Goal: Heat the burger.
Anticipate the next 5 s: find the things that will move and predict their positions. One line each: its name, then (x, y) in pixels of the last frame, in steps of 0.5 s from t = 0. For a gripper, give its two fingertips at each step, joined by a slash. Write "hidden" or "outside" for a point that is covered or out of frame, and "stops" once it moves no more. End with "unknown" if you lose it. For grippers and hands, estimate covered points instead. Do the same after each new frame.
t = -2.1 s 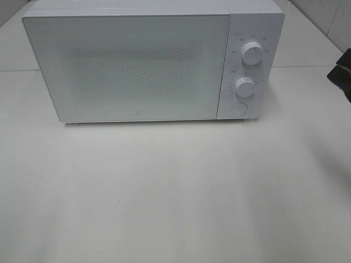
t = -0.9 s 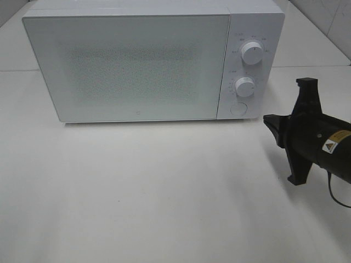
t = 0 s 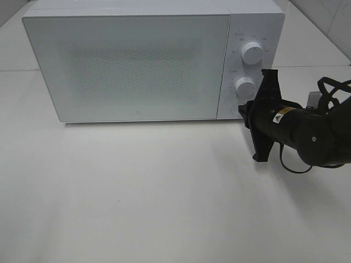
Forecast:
white microwave door: (131, 68) (131, 68) (131, 68) (131, 68) (128, 76) (121, 93) (86, 115) (77, 118) stops
right gripper: (239, 110)/(239, 107) (242, 107)/(242, 104) (241, 108)/(241, 105) (239, 109)/(239, 106) (238, 110)/(238, 106) (236, 110)/(236, 106) (236, 110)/(236, 106) (232, 110)/(232, 107) (235, 106)/(234, 102) (243, 118)/(243, 116) (266, 129)/(266, 126)

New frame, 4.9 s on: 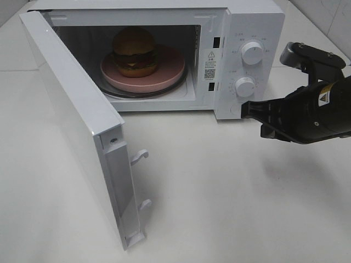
right gripper: (261, 132)/(261, 129) (284, 119)/(285, 116) (279, 125)/(288, 108) (274, 132)/(291, 98) (265, 142)/(285, 83) (238, 126)/(256, 72) (212, 110)/(226, 61) (182, 116)/(192, 64) (161, 110)/(170, 63) (154, 106)/(162, 62) (149, 104)/(156, 62)

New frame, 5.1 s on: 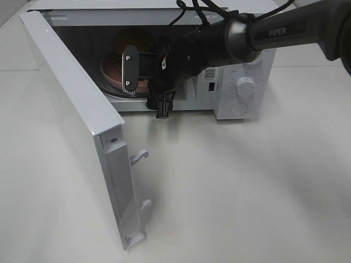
pink plate: (143, 69) (143, 69) (148, 72) (151, 75) (149, 76) (147, 78) (143, 80) (150, 90) (165, 105) (184, 100) (220, 100)
burger: (135, 52) (135, 52) (143, 53) (148, 55) (146, 57) (145, 58) (141, 57) (144, 66) (156, 80) (177, 72) (213, 68)
right gripper: (148, 104)/(156, 62) (153, 100)/(159, 73) (158, 94)/(160, 83) (162, 93)/(163, 87) (164, 94)/(165, 88) (168, 95)/(169, 89) (173, 96)/(175, 90) (185, 106)/(186, 100) (203, 121)/(204, 114) (224, 118)/(226, 111) (263, 123)/(266, 116)

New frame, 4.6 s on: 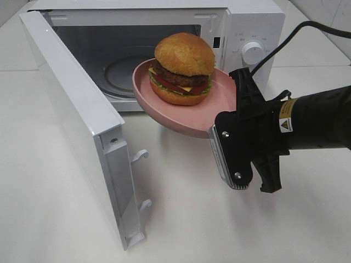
pink plate: (189, 98) (231, 101) (293, 109) (350, 121) (350, 142) hidden hidden hidden hidden hidden hidden
burger: (182, 69) (224, 68) (285, 74) (347, 88) (350, 110) hidden hidden hidden hidden hidden hidden
right gripper: (230, 117)/(232, 110) (275, 126)/(278, 119) (341, 137)/(344, 130) outside outside outside outside (350, 189)/(350, 182) (350, 194)/(350, 186) (350, 196)/(350, 176) outside

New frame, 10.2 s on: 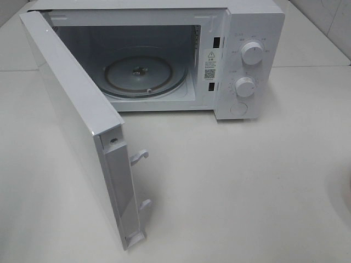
white microwave door: (77, 118) (77, 118) (77, 118) (77, 118) (92, 109) (107, 100) (122, 91) (129, 77) (130, 71) stops
left gripper: outside outside outside outside outside outside (113, 82)/(115, 85) (138, 68)/(140, 71) (158, 57)/(160, 60) (175, 55)/(177, 58) (179, 58)/(182, 61)

